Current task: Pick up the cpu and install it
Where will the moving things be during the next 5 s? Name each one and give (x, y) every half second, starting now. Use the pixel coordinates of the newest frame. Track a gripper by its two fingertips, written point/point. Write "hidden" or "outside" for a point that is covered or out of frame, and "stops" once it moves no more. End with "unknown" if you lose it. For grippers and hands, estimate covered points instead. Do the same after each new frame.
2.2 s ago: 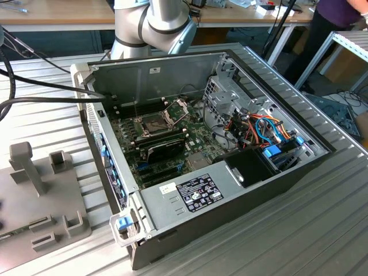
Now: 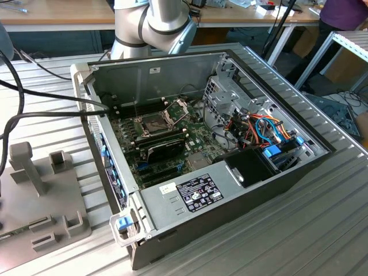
gripper: outside outside outside outside outside outside stops

